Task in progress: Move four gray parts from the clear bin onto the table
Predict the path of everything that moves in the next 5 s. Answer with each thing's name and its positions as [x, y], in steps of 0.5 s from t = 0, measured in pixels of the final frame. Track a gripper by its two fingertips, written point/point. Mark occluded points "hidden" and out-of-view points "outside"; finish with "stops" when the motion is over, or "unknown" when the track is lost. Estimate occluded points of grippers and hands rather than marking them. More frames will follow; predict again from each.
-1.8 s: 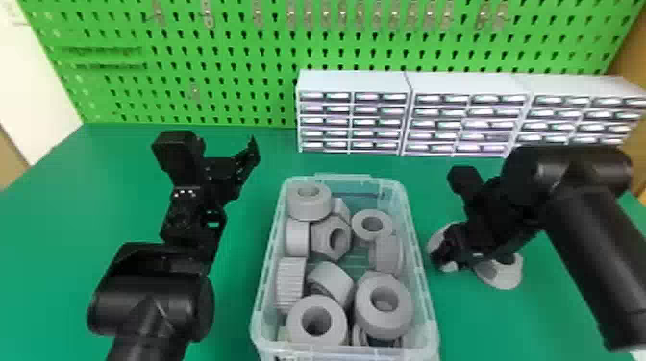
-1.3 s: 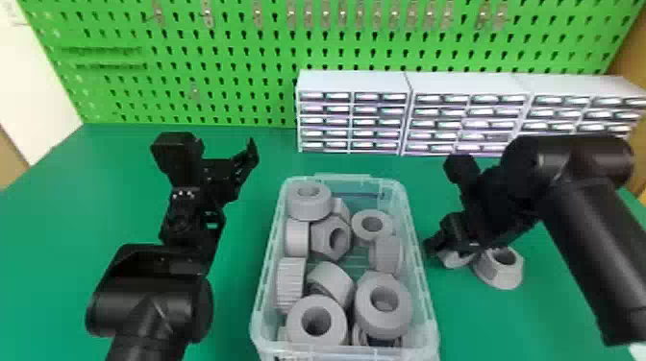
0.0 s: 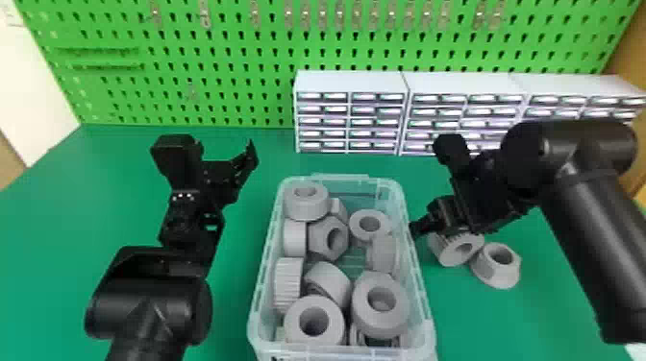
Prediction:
robot's left gripper: [207, 143]/[253, 142] [205, 144]/[251, 143] [203, 145]/[249, 144] [201, 147]/[247, 147] [191, 148]/[238, 147] [193, 148]/[239, 148] [191, 148]/[238, 149] [201, 142]/[247, 143] [202, 146]/[248, 147] [201, 144]/[247, 145] [201, 139]/[248, 140]
robot's right gripper: [410, 236]/[438, 232] [417, 238]/[444, 235] [423, 230]/[451, 229] [433, 213]/[461, 213] [430, 223]/[458, 221] [449, 231]/[478, 231] [449, 245]/[479, 245] [449, 285]/[478, 286] [421, 220]/[449, 220] [402, 214]/[430, 209] [377, 206]/[404, 199]

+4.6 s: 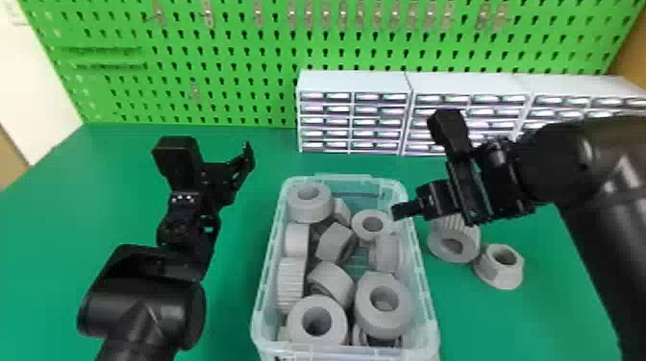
robot's right gripper: [395, 213]/[422, 207] [372, 204]/[399, 197] [355, 210]/[381, 202] [350, 221]/[376, 213] [332, 223]/[357, 216] [318, 222]/[343, 219] [324, 232]/[351, 231] [327, 242]/[354, 243] [329, 244]/[355, 247] [322, 243]/[348, 247] [324, 242]/[344, 244]

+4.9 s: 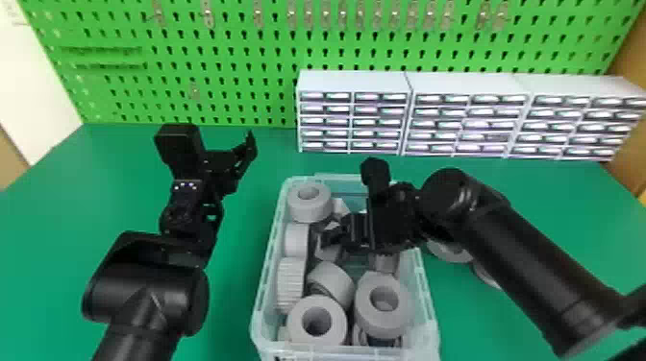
gray hex nut: [334, 241] [334, 238] [332, 232] [328, 218] [327, 208] [330, 197] [348, 185] [372, 176] [412, 180] [453, 184] [492, 190]
smooth gray ring: [309, 201] [310, 201] [308, 199] [296, 192] [301, 212] [305, 227] [303, 225] stops
gray bearing: [297, 244] [297, 244] [296, 243] [295, 239] [321, 248] [342, 255] stops
robot's left gripper: [204, 131]/[251, 132] [205, 132]/[251, 132] [203, 134]/[249, 135] [201, 137]/[248, 137] [198, 141]/[244, 141] [198, 143]/[244, 143] [196, 145]/[243, 145] [195, 147]/[242, 147] [195, 147]/[242, 146] [198, 146]/[244, 146] [200, 144]/[247, 143]
robot's right gripper: [323, 242]/[344, 244] [332, 244]/[338, 245] [326, 232]/[332, 232] [317, 217]/[323, 217] [317, 208]/[323, 207] [315, 202]/[322, 201] [328, 188]/[334, 187] [362, 177]/[368, 177] [405, 173]/[411, 174] [447, 178]/[454, 179] [480, 189]/[487, 190]

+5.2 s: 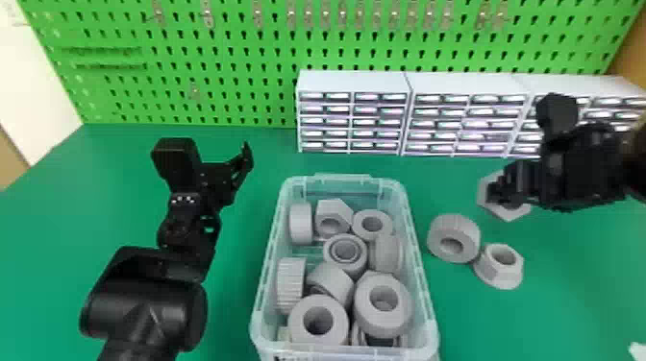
gray ribbed ring: [453, 238] [453, 238] [453, 238] [453, 238] [453, 238] [446, 235] [434, 231] [426, 227] stops
gray hex nut: [505, 196] [536, 214] [582, 252] [571, 263] [559, 275] [554, 279] stops
robot's right gripper: [492, 195]/[499, 196] [523, 211]/[531, 213] [564, 245]/[572, 248] [566, 273]/[574, 276] [548, 271]/[558, 275] [522, 259]/[551, 271] [508, 201]/[538, 211] [491, 167]/[521, 175] [457, 149]/[486, 155] [421, 150]/[449, 152] [396, 171]/[424, 169]

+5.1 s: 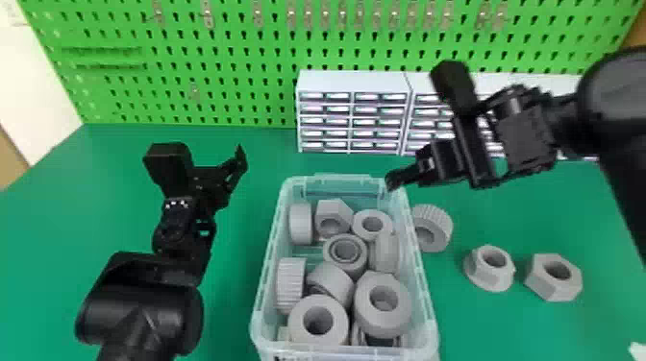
robot's left gripper: [194, 148]/[240, 146] [188, 143]/[236, 141] [186, 140]/[234, 138] [184, 140]/[232, 138] [186, 137]/[233, 136] [187, 128]/[235, 127] [189, 121]/[237, 121] [193, 120]/[242, 120] [191, 118]/[239, 119] [190, 115]/[238, 116] [186, 113]/[235, 113]
robot's right gripper: [388, 182]/[415, 178] [368, 238]/[393, 228] [368, 257]/[393, 245] [375, 275]/[399, 263] [383, 285]/[407, 273] [379, 277]/[403, 264] [363, 283]/[387, 270] [352, 296]/[376, 282] [350, 306]/[374, 292] [349, 318]/[373, 303] [355, 323]/[369, 314]

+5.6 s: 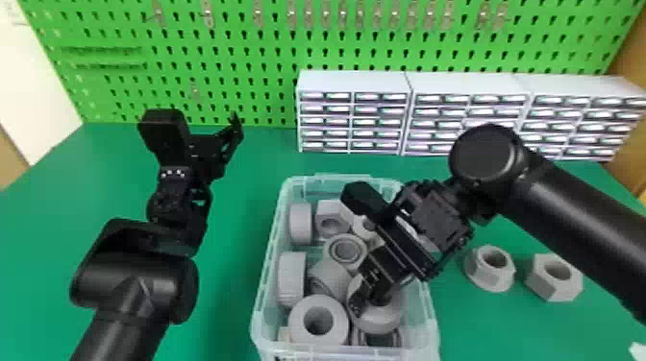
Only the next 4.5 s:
smooth gray ring: [376, 302] [372, 277] [391, 254] [410, 231] [428, 217] [442, 236] [455, 255] [464, 274] [471, 291] [473, 296]
gray ribbed ring: [292, 278] [294, 267] [294, 264] [294, 261] stops
robot's left gripper: [187, 114]/[236, 114] [188, 117]/[237, 118] [189, 121]/[238, 122] [191, 128]/[239, 128] [191, 135]/[239, 135] stops
robot's right gripper: [354, 310]/[362, 305] [350, 286]/[358, 281] [359, 252]/[367, 248] [381, 222]/[389, 220] [407, 212]/[415, 212] [421, 233]/[430, 233] [432, 251]/[441, 251] [441, 271]/[450, 271] [448, 289]/[457, 289] [450, 294]/[459, 294]

